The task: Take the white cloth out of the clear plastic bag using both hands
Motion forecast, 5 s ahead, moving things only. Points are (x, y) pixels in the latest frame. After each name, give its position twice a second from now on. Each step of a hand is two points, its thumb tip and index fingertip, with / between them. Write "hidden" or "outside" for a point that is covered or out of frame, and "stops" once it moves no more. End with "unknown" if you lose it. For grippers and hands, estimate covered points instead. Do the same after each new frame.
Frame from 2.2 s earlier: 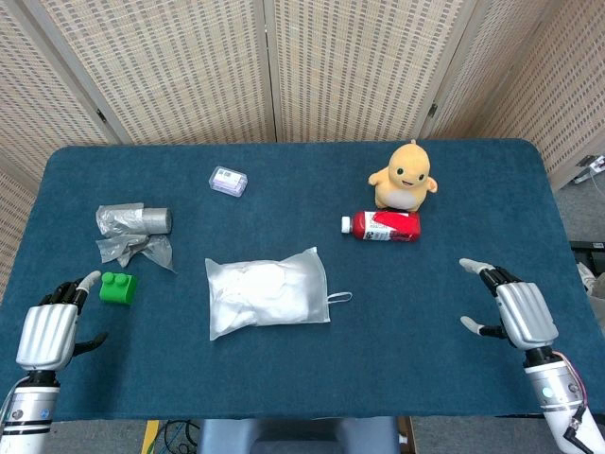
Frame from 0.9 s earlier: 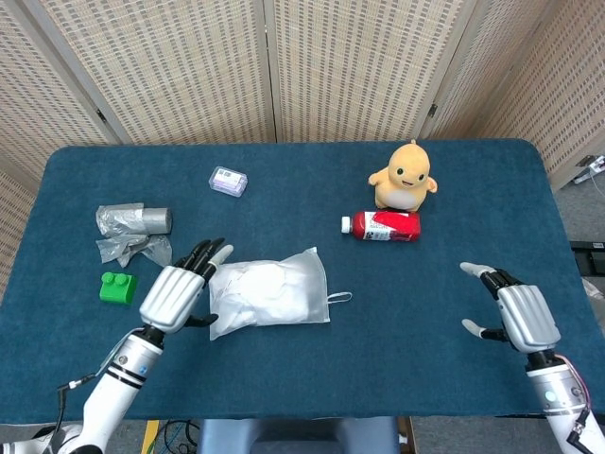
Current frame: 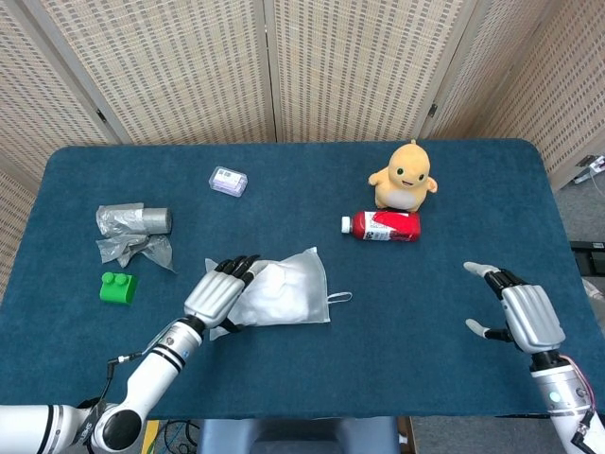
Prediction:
clear plastic bag: (268, 293) (268, 293) (268, 293) (269, 292) (270, 290) (273, 286) (277, 278) (284, 278) (292, 279) (297, 279) (301, 278)
white cloth: (263, 294) (263, 294) (263, 294) (265, 293) (268, 291) (271, 287) (277, 279) (284, 280) (290, 281) (295, 281) (298, 280)
left hand: (238, 329)/(267, 264) (238, 326)/(255, 265) (240, 321)/(257, 260) (241, 318)/(257, 257) (245, 313)/(263, 258) (251, 308)/(265, 266) (257, 302)/(269, 262) (258, 305)/(272, 264) (258, 308)/(275, 266) (260, 310)/(278, 265) (264, 310)/(282, 265)
right hand: (466, 322)/(464, 265) (463, 323)/(460, 268) (461, 325)/(458, 269) (459, 326)/(456, 271) (456, 326)/(452, 271) (455, 325)/(450, 271) (454, 320)/(451, 266) (441, 304)/(438, 255) (413, 285)/(410, 247) (388, 274)/(386, 244) (375, 273)/(373, 242)

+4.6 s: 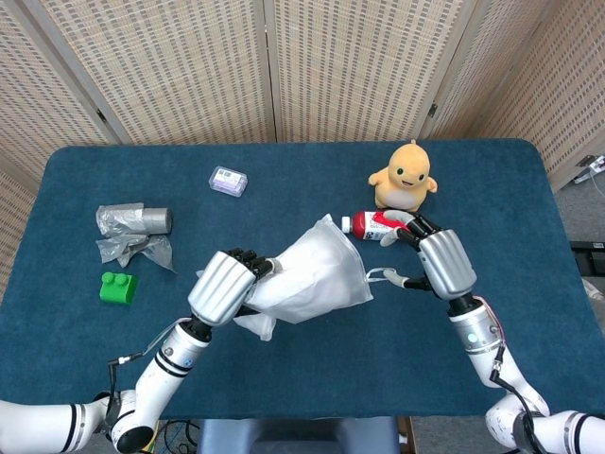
clear plastic bag: (299, 279) (302, 278) (301, 278) (298, 277) (291, 280) (287, 282) (286, 283) (287, 282) (294, 281) (316, 273) (308, 273)
white cloth: (296, 281) (299, 280) (298, 280) (297, 279) (294, 280) (292, 282) (291, 282) (292, 281) (297, 279) (320, 271) (312, 271)
left hand: (261, 310)/(279, 266) (265, 309)/(283, 265) (263, 309)/(281, 265) (263, 309)/(281, 265) (261, 309)/(280, 265) (260, 310)/(280, 266) (258, 311)/(281, 263) (255, 312)/(280, 251) (252, 311)/(274, 247) (251, 317)/(274, 264) (249, 320)/(270, 271)
right hand: (384, 272)/(382, 243) (372, 273)/(370, 242) (364, 278)/(353, 238) (352, 280)/(342, 232) (339, 284)/(328, 239) (332, 284)/(320, 245) (330, 280)/(319, 247) (326, 278)/(316, 245) (325, 280)/(316, 248) (335, 278)/(327, 249) (328, 277)/(320, 246)

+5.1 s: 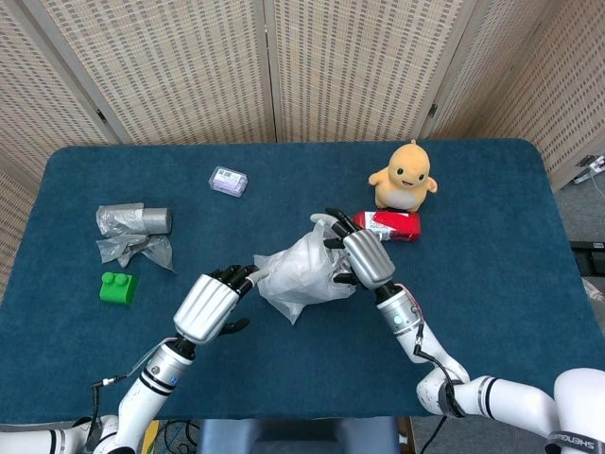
clear plastic bag: (304, 273) (297, 277) (306, 276) (315, 274) (321, 271) (325, 270) stops
white cloth: (309, 271) (302, 274) (311, 274) (320, 272) (326, 270) (329, 269) stops
left hand: (249, 321)/(268, 271) (242, 321)/(262, 272) (249, 319)/(268, 282) (256, 321)/(274, 292) (271, 327)/(291, 301) (285, 323)/(308, 305) (291, 319)/(311, 303) (297, 313)/(316, 303) (301, 311)/(319, 304) (302, 309)/(318, 303) (299, 311)/(313, 298)
right hand: (326, 277)/(318, 246) (317, 280)/(310, 248) (334, 278)/(328, 248) (349, 276)/(343, 248) (355, 274)/(350, 248) (359, 273)/(354, 248) (360, 273)/(355, 248) stops

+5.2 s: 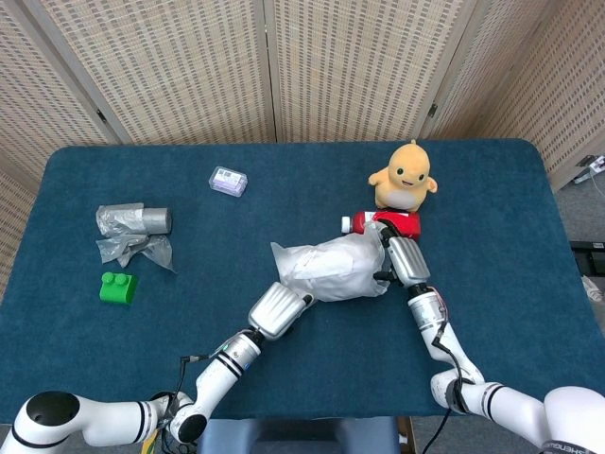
left hand: (299, 312)/(311, 296) (300, 309)/(310, 293) (301, 307)/(311, 289) (302, 306)/(312, 288) (302, 306)/(312, 289) (302, 306)/(312, 289) (302, 306)/(311, 289) (301, 305)/(310, 290) (298, 303)/(305, 289) (285, 297)/(291, 283) (257, 289)/(262, 272)
right hand: (364, 274)/(359, 249) (365, 275)/(360, 250) (365, 276)/(361, 250) (366, 277)/(361, 251) (366, 277)/(361, 252) (366, 277)/(362, 252) (367, 277)/(363, 252) (367, 278)/(362, 252) (369, 277)/(365, 252) (376, 274)/(372, 251) (389, 268)/(387, 246)

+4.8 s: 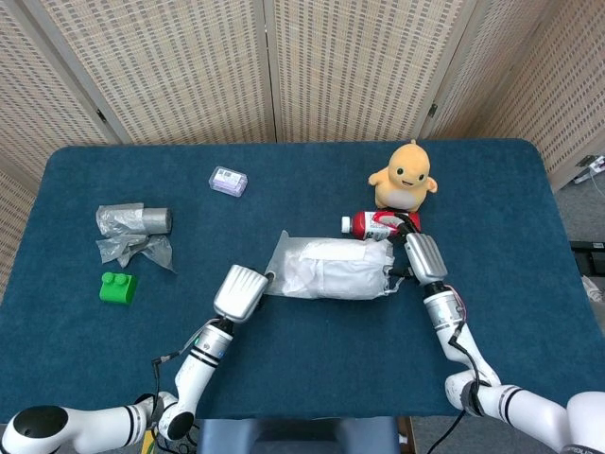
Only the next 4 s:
clear plastic bag: (328, 268) (308, 261) (278, 264) (243, 257) (234, 252) (233, 254) (234, 259) stops
white cloth: (343, 268) (348, 262) (371, 256) (373, 254) (370, 256) (367, 262) (366, 268) stops
left hand: (266, 290)/(272, 274) (240, 286)/(242, 266) (214, 280)/(214, 259) (182, 275)/(178, 253) (176, 278)/(175, 239) (175, 281)/(176, 225) (170, 277)/(164, 222) (141, 278)/(119, 230) (99, 302)/(86, 251)
right hand: (384, 270)/(381, 249) (399, 264)/(398, 242) (415, 258)/(417, 233) (419, 253)/(423, 227) (416, 257)/(420, 228) (408, 260)/(414, 212) (406, 260)/(406, 193) (430, 280)/(423, 217) (460, 302)/(452, 238)

